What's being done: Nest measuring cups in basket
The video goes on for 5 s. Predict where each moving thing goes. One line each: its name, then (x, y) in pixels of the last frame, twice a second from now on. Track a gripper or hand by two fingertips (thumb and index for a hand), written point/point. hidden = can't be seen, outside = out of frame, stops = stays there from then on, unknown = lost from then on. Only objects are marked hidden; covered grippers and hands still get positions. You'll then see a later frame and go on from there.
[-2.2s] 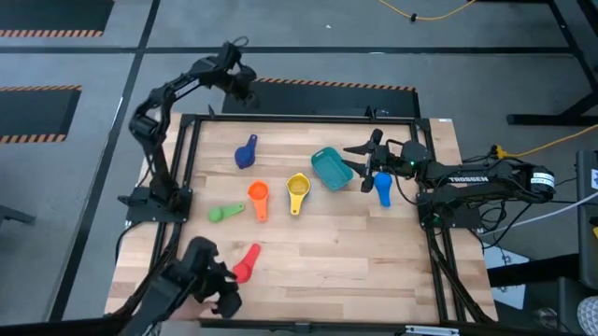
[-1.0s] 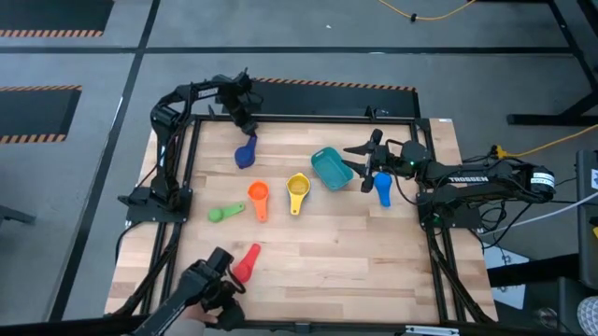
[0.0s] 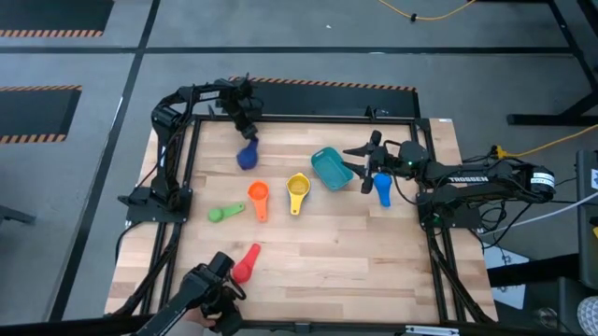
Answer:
navy blue measuring cup: (248, 154) (251, 147) (255, 140) (278, 137) (292, 155) hidden (302, 185) stops
human hand: (215, 323)/(209, 313) (220, 319)/(215, 308) (226, 314)/(221, 303) outside outside outside outside outside outside outside outside
robot's left gripper: (256, 142)/(257, 143) (256, 143)/(256, 143) (266, 128)/(266, 128) (296, 113)/(296, 113) (318, 137)/(318, 137) (320, 171)/(320, 171) (322, 187)/(322, 187) (321, 189)/(321, 189) (320, 186)/(320, 187) (320, 187)/(318, 189) (320, 196)/(318, 200)

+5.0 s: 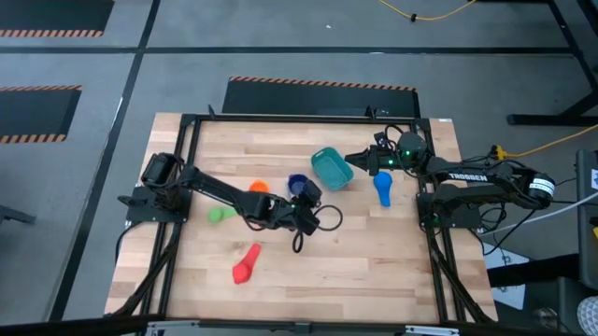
robot's left gripper: (320, 196)/(318, 200) (321, 199)/(319, 203) (289, 183)/(288, 187) (280, 197)/(280, 199) (283, 203)/(283, 203) (287, 203)/(287, 203) (288, 204)/(288, 204) (295, 204)/(295, 204) (292, 204)/(292, 204) (284, 199)/(284, 200) (275, 163)/(276, 171)
robot's right gripper: (345, 159)/(346, 157) (345, 159)/(346, 157) (337, 179)/(337, 173) (325, 186)/(329, 177) (321, 194)/(325, 185) (317, 197)/(321, 188) (314, 198)/(318, 189) (310, 201)/(314, 193) (306, 202)/(309, 193) (307, 195)/(310, 185) (318, 188)/(321, 179)

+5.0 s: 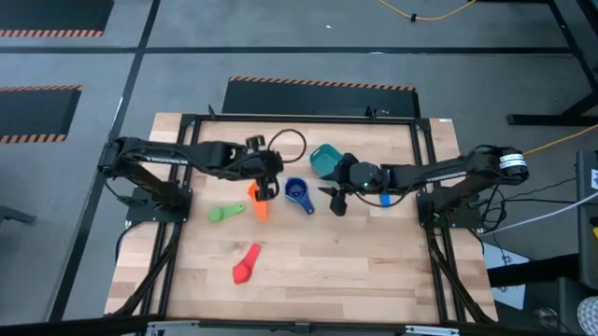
orange measuring cup: (259, 198) (259, 198) (259, 198) (259, 198) (259, 198) (260, 199) (263, 200) (272, 197) (284, 193) (294, 192) (304, 191)
robot's left gripper: (275, 163)/(276, 171) (259, 153)/(260, 161) (264, 168)/(264, 176) (266, 176)/(266, 183) (266, 178)/(265, 185) (264, 181)/(263, 187) (263, 186)/(262, 192) (269, 184)/(269, 184) (291, 171)/(291, 172) (311, 164)/(311, 164) (306, 177)/(306, 177)
robot's right gripper: (318, 188)/(321, 179) (330, 185)/(333, 175) (330, 185)/(333, 175) (330, 185)/(333, 175) (330, 185)/(333, 175) (330, 185)/(333, 175) (329, 184)/(332, 175) (329, 184)/(332, 175) (339, 183)/(342, 173) (347, 182)/(350, 172) (347, 182)/(350, 172)

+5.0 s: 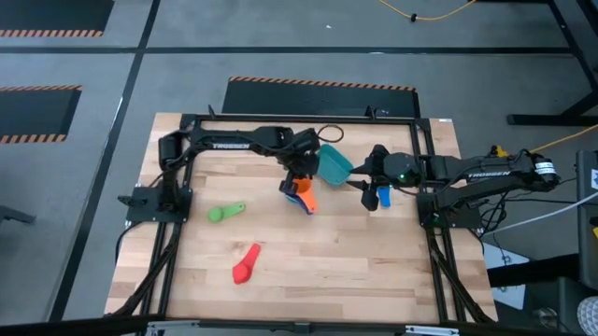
bright blue measuring cup: (383, 187) (383, 187) (383, 187) (383, 187) (383, 187) (383, 187) (383, 186) (383, 184) (383, 182) (382, 180) (372, 181)
robot's left gripper: (306, 177)/(306, 177) (303, 178)/(303, 178) (301, 172)/(300, 177) (303, 175)/(301, 181) (293, 161)/(291, 167) (288, 165)/(287, 171) (291, 169)/(290, 176) stops
robot's right gripper: (347, 182)/(350, 172) (347, 182)/(350, 172) (347, 182)/(350, 172) (353, 186)/(356, 176) (375, 204)/(378, 195) (388, 216)/(390, 206) (386, 211)/(389, 202) (387, 208)/(390, 199) (386, 207)/(388, 198) (384, 201)/(385, 200) (376, 202)/(376, 201)

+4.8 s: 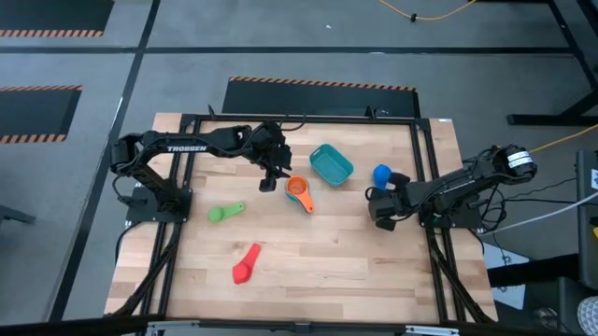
bright blue measuring cup: (381, 179) (361, 183) (345, 178) (327, 158) (315, 150) (305, 151) (301, 158) (298, 162) (297, 165) stops
robot's left gripper: (291, 171)/(290, 177) (291, 171)/(290, 177) (291, 171)/(290, 177) (297, 164)/(296, 171) (284, 139)/(286, 146) (269, 124)/(272, 131) (279, 139)/(280, 146) (282, 141)/(283, 149) (283, 147)/(283, 155) (289, 151)/(290, 159) (290, 148)/(291, 155)
robot's right gripper: (384, 202)/(384, 201) (368, 201)/(368, 200) (361, 195)/(361, 194) (339, 182)/(339, 181) (320, 174)/(320, 173) (320, 175)/(321, 174) (316, 183)/(316, 182) (315, 185)/(315, 184) (315, 187)/(315, 186) stops

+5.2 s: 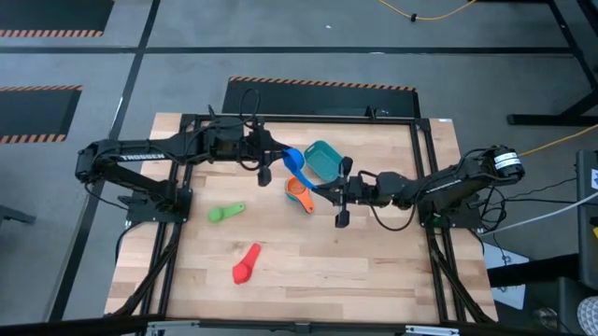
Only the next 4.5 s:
bright blue measuring cup: (296, 166) (293, 165) (292, 168) (299, 171) (302, 178) (300, 189) (298, 193) stops
robot's left gripper: (291, 149)/(292, 151) (291, 149)/(291, 151) (289, 152)/(289, 154) (293, 151)/(293, 153) (301, 164)/(302, 165) (296, 178)/(297, 180) (293, 181)/(294, 182) (292, 180)/(295, 184) (290, 177)/(292, 180) (291, 194)/(292, 199)
robot's right gripper: (312, 191)/(312, 189) (312, 193)/(312, 189) (316, 199)/(316, 187) (331, 182)/(333, 170) (331, 177)/(333, 166) (333, 179)/(334, 168) (333, 179)/(334, 168) (333, 179)/(334, 168) (333, 180)/(334, 169) (334, 192)/(333, 181)

